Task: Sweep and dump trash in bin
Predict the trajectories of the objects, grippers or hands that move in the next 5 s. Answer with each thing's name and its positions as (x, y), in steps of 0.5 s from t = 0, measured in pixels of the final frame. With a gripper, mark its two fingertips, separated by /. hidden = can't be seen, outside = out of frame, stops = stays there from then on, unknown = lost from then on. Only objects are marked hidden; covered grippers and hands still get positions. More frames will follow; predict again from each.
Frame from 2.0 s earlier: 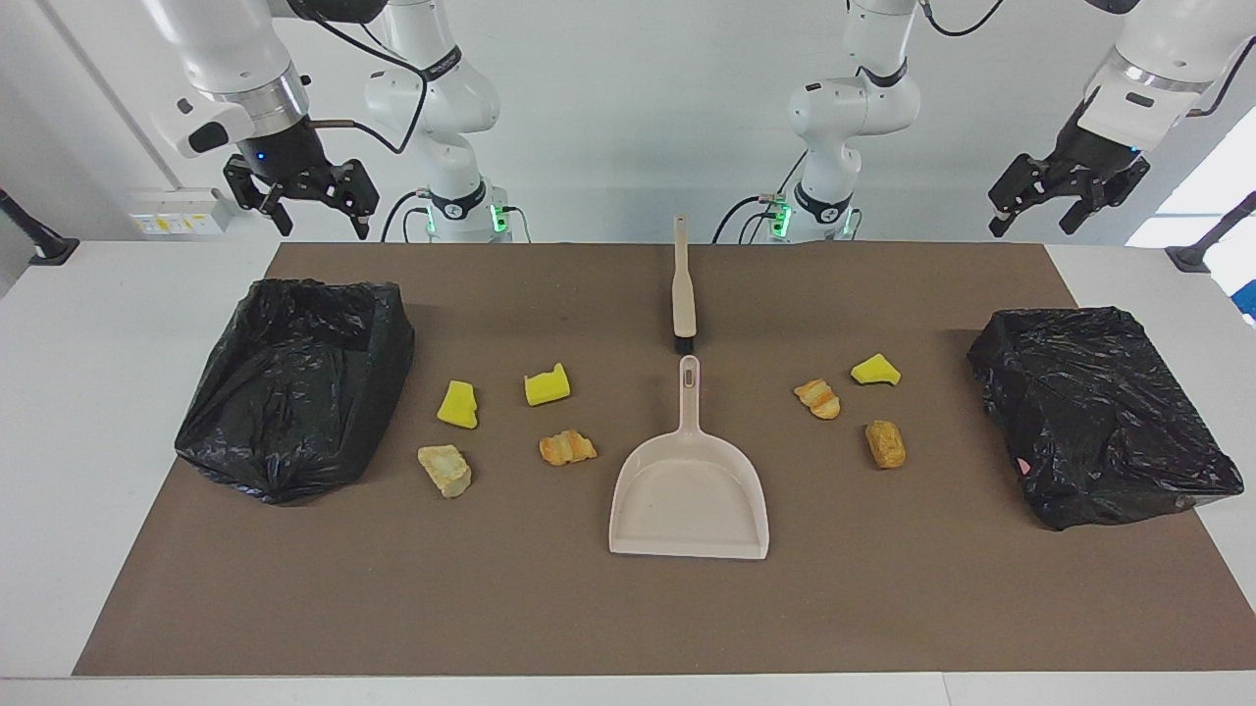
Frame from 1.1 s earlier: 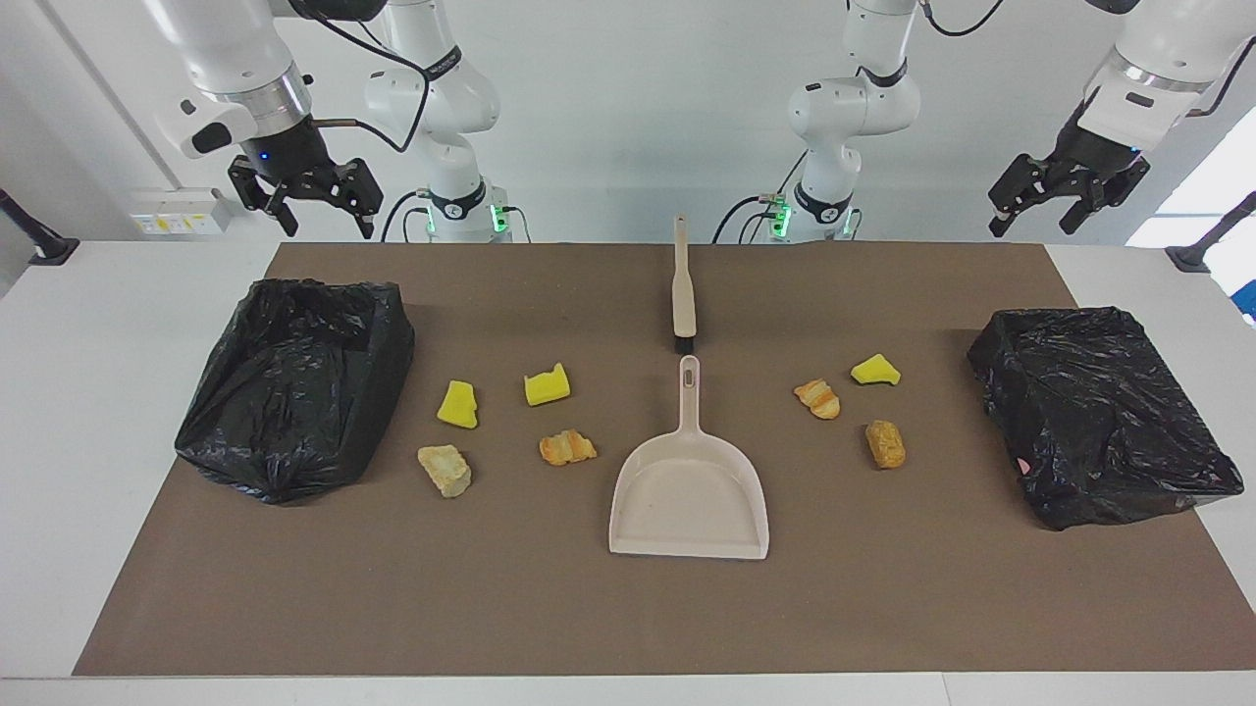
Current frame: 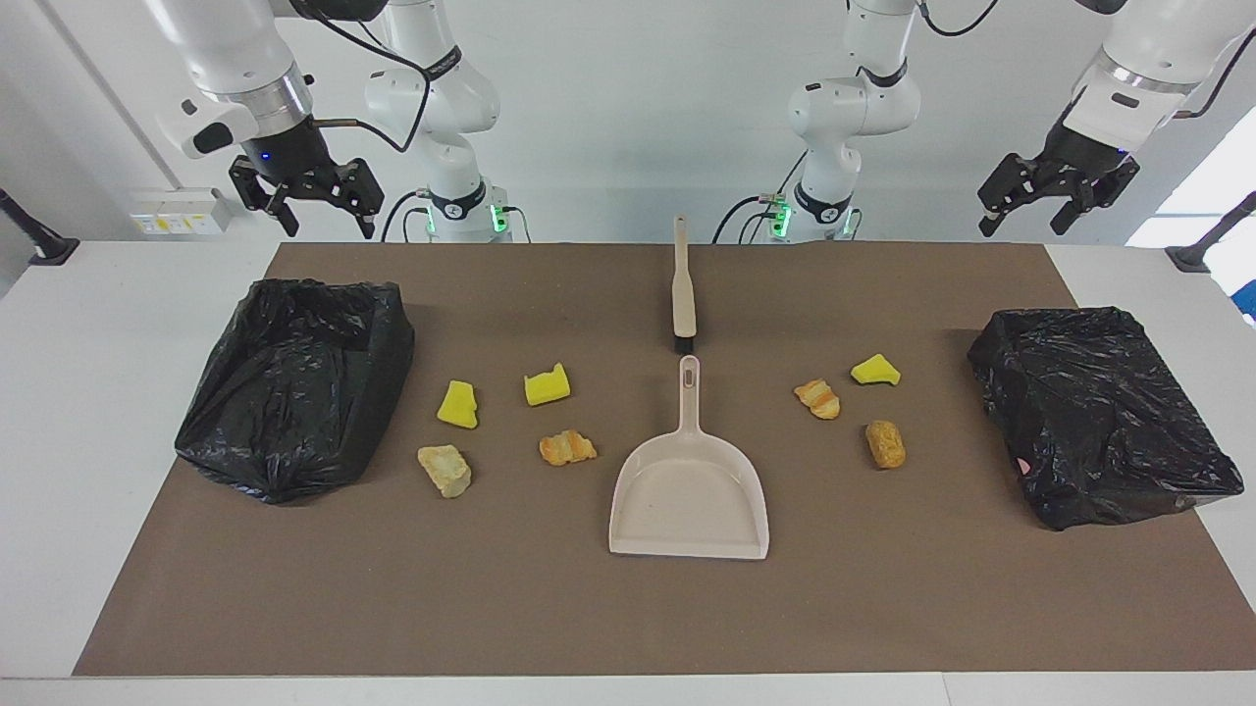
beige hand brush: (683, 294) (683, 294) (683, 294) (683, 294) (683, 294) (683, 294) (683, 294) (687, 295) (717, 290) (787, 290) (867, 326)
robot's left gripper: (989, 231)/(1056, 229) (971, 229)/(1038, 228) (869, 225)/(932, 229) (733, 234)/(788, 237) (657, 238)/(705, 242) (652, 247)/(697, 249) (656, 248)/(696, 250) (675, 249)/(687, 249) (702, 244)/(715, 244) (770, 224)/(784, 224) (860, 273)/(875, 272)
robot's right gripper: (297, 232)/(368, 234) (299, 232)/(369, 234) (301, 233)/(371, 235) (306, 234)/(376, 236) (358, 255)/(427, 251) (431, 298)/(497, 296) (468, 320)/(532, 318) (475, 322)/(538, 320) (508, 340)/(570, 340) (571, 362)/(630, 360) (653, 393)/(709, 395)

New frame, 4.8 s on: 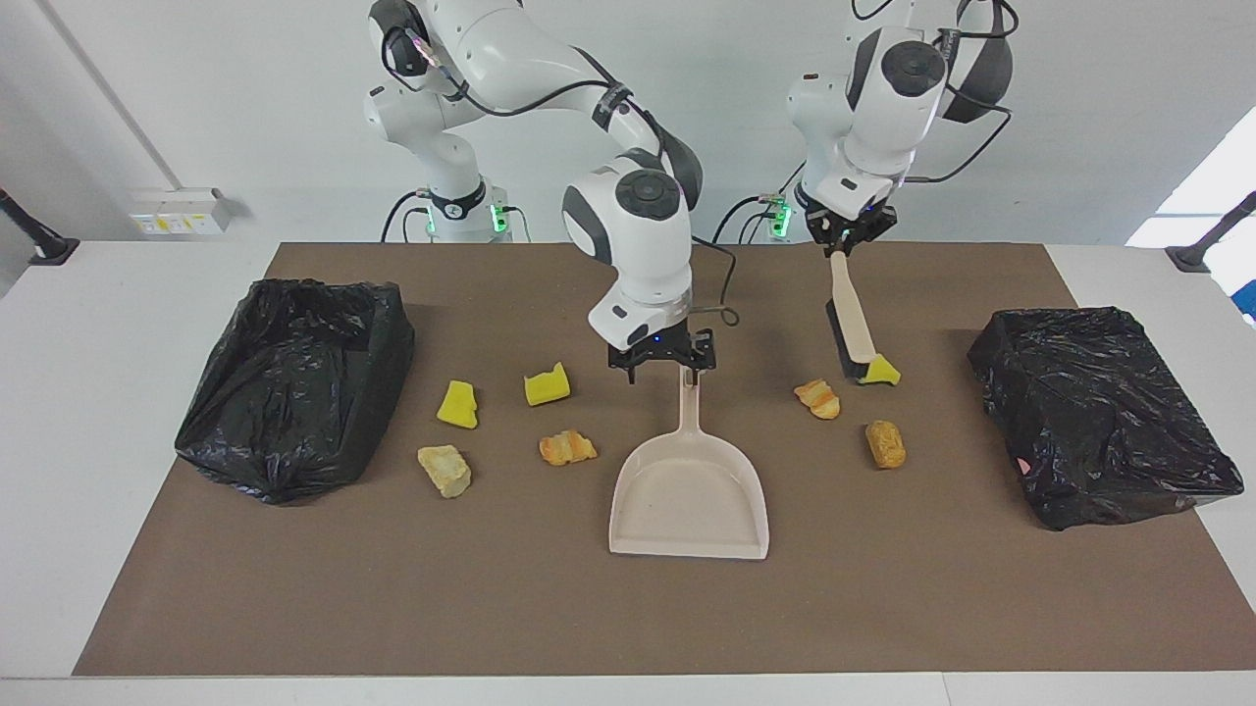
beige hand brush: (848, 320) (905, 339) (942, 351) (948, 353) (946, 354) (925, 358) (887, 365) (840, 372) (810, 378) (826, 380) (787, 376)
beige dustpan: (689, 484) (689, 484) (692, 483) (692, 468) (671, 439) (648, 404) (639, 384) stops
yellow sponge wedge: (875, 369) (875, 369) (875, 369) (875, 369) (875, 369) (872, 369) (853, 370) (807, 372) (767, 376) (769, 380) (745, 380)
small croissant: (816, 398) (816, 398) (816, 398) (816, 398) (816, 398) (816, 398) (816, 398) (796, 403) (771, 410) (769, 412) (748, 414)
robot's left gripper: (825, 252)/(840, 251) (910, 289)/(925, 288) (923, 293)/(938, 293) (924, 293)/(939, 293) (922, 299)/(936, 296) (896, 309)/(909, 306) (855, 319)/(868, 317) (807, 328)/(820, 325) (772, 330)/(785, 327) (792, 331)/(805, 327) (753, 324)/(766, 322)
robot's right gripper: (632, 380)/(690, 381) (659, 410)/(712, 411) (675, 412)/(699, 412) (669, 398)/(687, 396) (612, 373)/(628, 364) (583, 368)/(592, 353) (570, 365)/(572, 349) (575, 375)/(576, 360) stops

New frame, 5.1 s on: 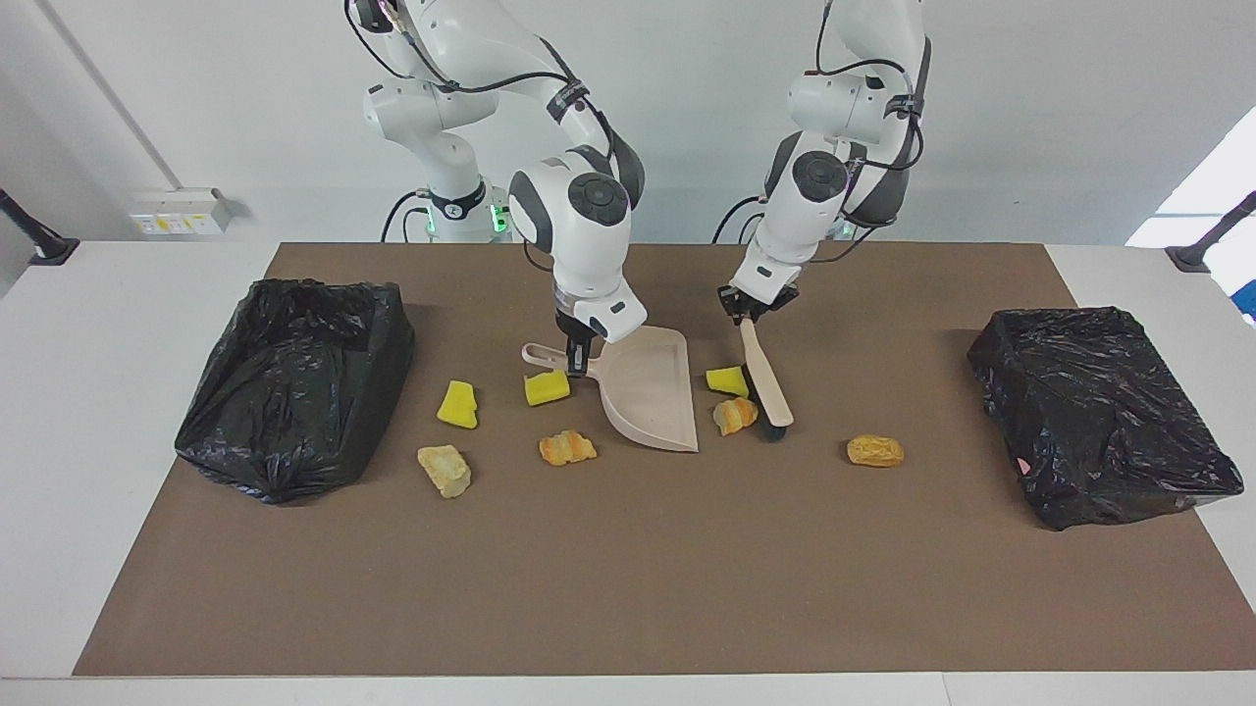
beige hand brush: (761, 373) (699, 357) (706, 359) (863, 397) (926, 416) (883, 421) (793, 394) (732, 371) (726, 362) (717, 339) (703, 313)
beige dustpan: (640, 384) (640, 384) (640, 384) (640, 384) (640, 384) (640, 384) (640, 385) (638, 388) (634, 392) (621, 396) (593, 397)
yellow sponge wedge: (728, 380) (663, 371) (661, 371) (661, 371) (661, 371) (661, 371) (661, 371) (656, 370) (643, 368) (628, 368) (601, 368)
small croissant: (734, 416) (667, 420) (667, 420) (667, 420) (667, 420) (667, 420) (660, 420) (645, 421) (634, 423) (619, 427) (591, 430)
brown bread roll: (875, 451) (875, 451) (875, 451) (875, 451) (873, 451) (846, 444) (753, 417) (683, 395) (670, 393) (656, 393) (632, 392)
robot's left gripper: (737, 323)/(750, 321) (682, 307)/(696, 307) (701, 300)/(714, 300) (829, 338)/(843, 335) (910, 358)/(925, 358) (874, 368)/(889, 369) (789, 343)/(803, 345) (714, 313)/(727, 316) (706, 307)/(719, 309) (717, 292)/(731, 291) (682, 263)/(696, 262)
robot's right gripper: (575, 376)/(576, 361) (575, 376)/(576, 361) (575, 376)/(575, 361) (574, 377)/(575, 361) (574, 377)/(575, 362) (574, 377)/(575, 362) (575, 378)/(576, 363) (574, 380)/(575, 365) (568, 385)/(569, 370) (551, 402)/(552, 386) (508, 398)/(509, 382)

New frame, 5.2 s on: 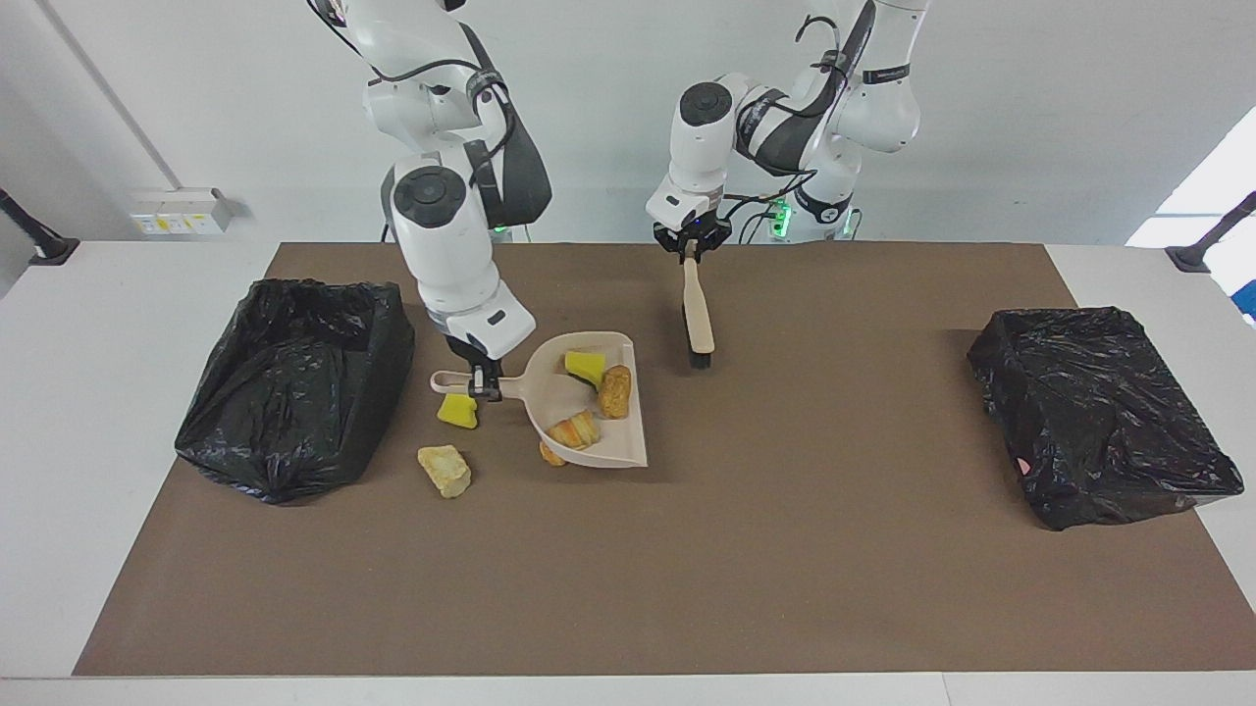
beige dustpan: (577, 396) (482, 379) (349, 355) (247, 330) (234, 328) (240, 324) (235, 316) (228, 307) stops
yellow sponge wedge: (585, 367) (496, 348) (373, 322) (278, 298) (263, 296) (286, 308) (288, 307) (284, 301) (288, 300) (296, 311) (294, 331)
small croissant: (575, 429) (477, 413) (341, 391) (234, 363) (218, 359) (308, 394) stops
brown bread roll: (616, 390) (525, 375) (397, 353) (293, 335) (275, 333) (344, 363) stops
robot's left gripper: (680, 259)/(693, 259) (681, 256)/(693, 256) (673, 257)/(703, 256) (692, 288)/(738, 281) (752, 320)/(798, 312) (830, 313)/(880, 306) (894, 291)/(950, 288) (954, 266)/(1018, 262) (970, 276)/(1038, 272) (983, 259)/(1053, 255) (979, 255)/(1048, 251)
robot's right gripper: (471, 400)/(473, 383) (370, 393)/(374, 375) (240, 344)/(249, 326) (133, 301)/(144, 284) (148, 287)/(161, 271) (151, 276)/(166, 261) (159, 252)/(177, 239) (135, 236)/(151, 222) (160, 257)/(173, 241) (121, 239)/(132, 221) (140, 260)/(150, 242)

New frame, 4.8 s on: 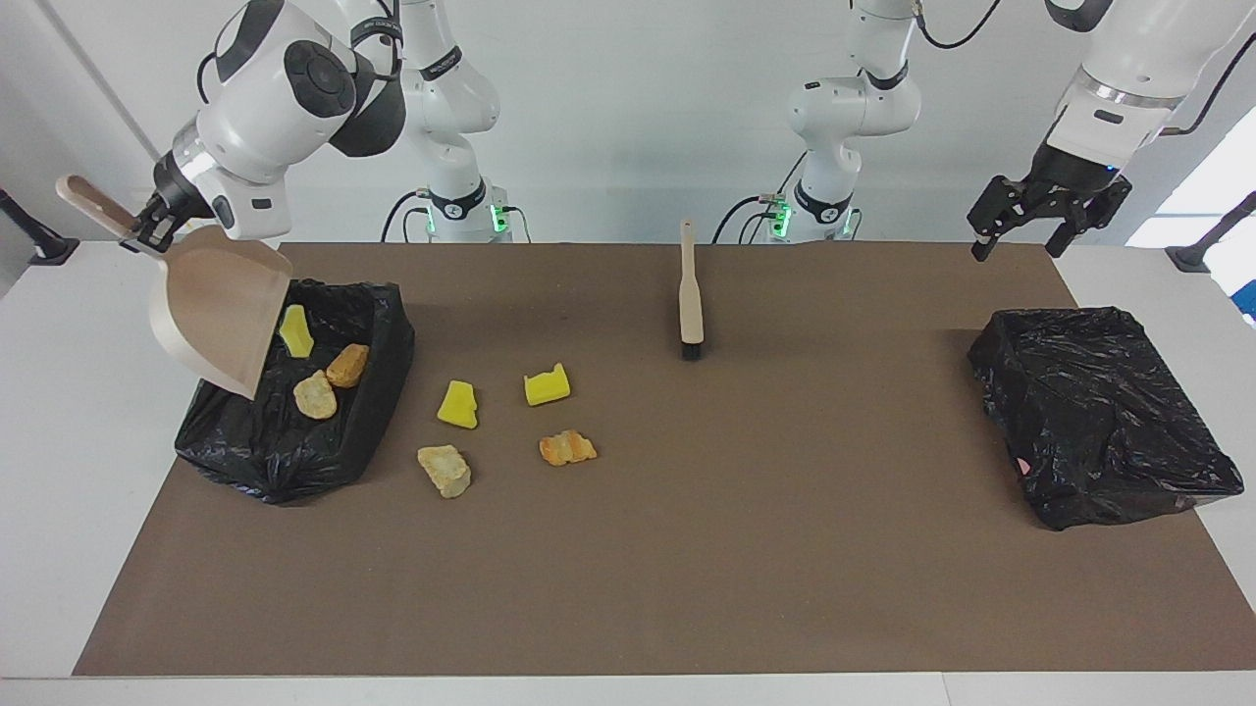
beige dustpan: (212, 300) (239, 316) (333, 341) (398, 358) (484, 383) (594, 420) (665, 444) (674, 454) (679, 472) (683, 484) (683, 484)
robot's left gripper: (982, 257)/(1051, 252) (978, 252)/(1047, 248) (986, 253)/(1054, 248) (1004, 254)/(1071, 247) (1008, 257)/(1075, 251) (1011, 260)/(1079, 253) (1010, 261)/(1078, 254) (1001, 261)/(1067, 254) (1000, 260)/(1066, 254) (1000, 260)/(1066, 253) (946, 306)/(1011, 301)
robot's right gripper: (137, 257)/(147, 239) (172, 266)/(185, 250) (265, 282)/(283, 270) (363, 285)/(385, 278) (478, 313)/(499, 309) (591, 343)/(610, 342) (669, 382)/(688, 382) (680, 403)/(698, 402) (663, 412)/(699, 412) (649, 382)/(707, 382) (640, 315)/(696, 315)

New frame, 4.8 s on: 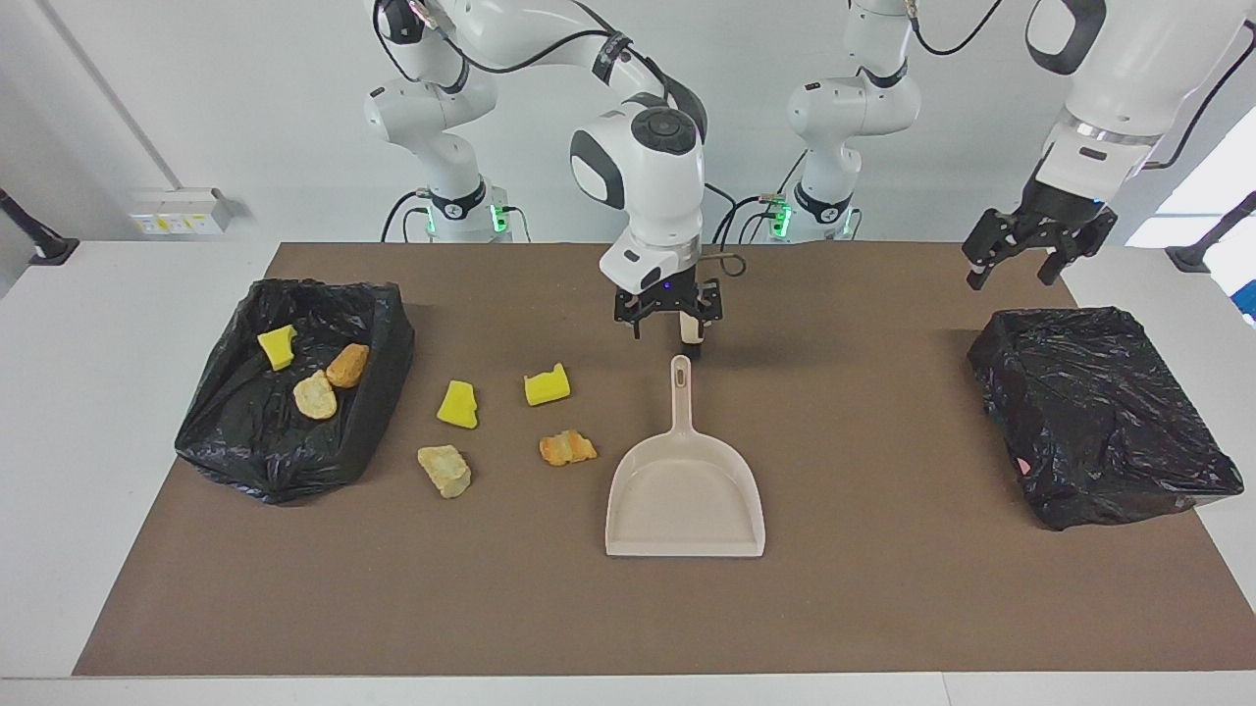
beige hand brush: (691, 298) (691, 298) (691, 298) (691, 298) (691, 298) (675, 295) (641, 293) (600, 293) (506, 339) (427, 402) (433, 420)
beige dustpan: (683, 484) (683, 484) (683, 484) (683, 484) (683, 484) (683, 484) (678, 488) (678, 479) (691, 430) (689, 406) (682, 408)
robot's left gripper: (980, 284)/(1046, 278) (886, 351)/(951, 348) (761, 394)/(822, 399) (682, 396)/(739, 403) (646, 388)/(698, 392) (662, 395)/(698, 398) (684, 397)/(703, 401) (737, 382)/(752, 393) (778, 351)/(788, 366) (767, 358)/(775, 373) (763, 366)/(770, 380)
robot's right gripper: (640, 337)/(698, 336) (648, 284)/(700, 286) (661, 260)/(708, 261) (663, 262)/(702, 262) (673, 262)/(697, 263) (672, 259)/(684, 260) (620, 244)/(633, 246) (565, 245)/(579, 245) (481, 288)/(495, 288) (407, 363)/(423, 363) (422, 368)/(437, 368)

